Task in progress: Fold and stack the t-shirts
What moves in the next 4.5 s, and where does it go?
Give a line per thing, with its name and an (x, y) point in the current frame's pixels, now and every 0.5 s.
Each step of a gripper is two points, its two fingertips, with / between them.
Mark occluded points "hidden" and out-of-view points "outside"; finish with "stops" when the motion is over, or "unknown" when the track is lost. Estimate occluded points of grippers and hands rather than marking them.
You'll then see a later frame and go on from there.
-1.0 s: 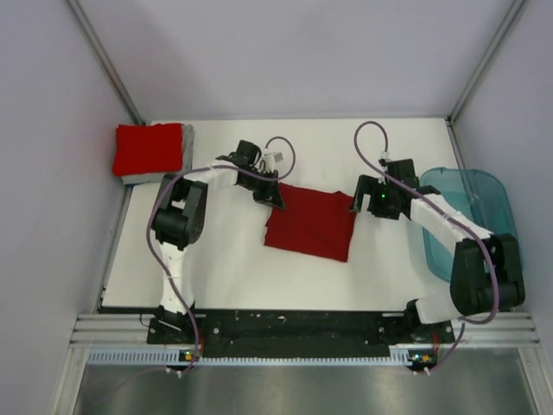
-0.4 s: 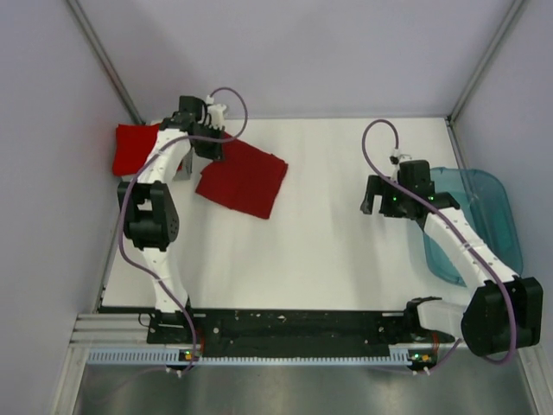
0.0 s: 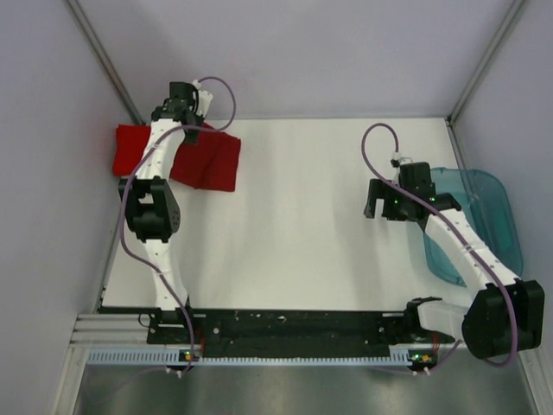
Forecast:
folded red t-shirt: (206, 159) (188, 150) (170, 141) (151, 135) (147, 145) stops
robot's left gripper: (188, 140)/(188, 140) (166, 124)/(166, 124) (150, 113)/(150, 113) (128, 111)/(128, 111) (101, 122)/(127, 131) (140, 126)/(168, 140) (181, 208)/(207, 223) (191, 219)/(217, 232) (190, 221)/(217, 231) unknown

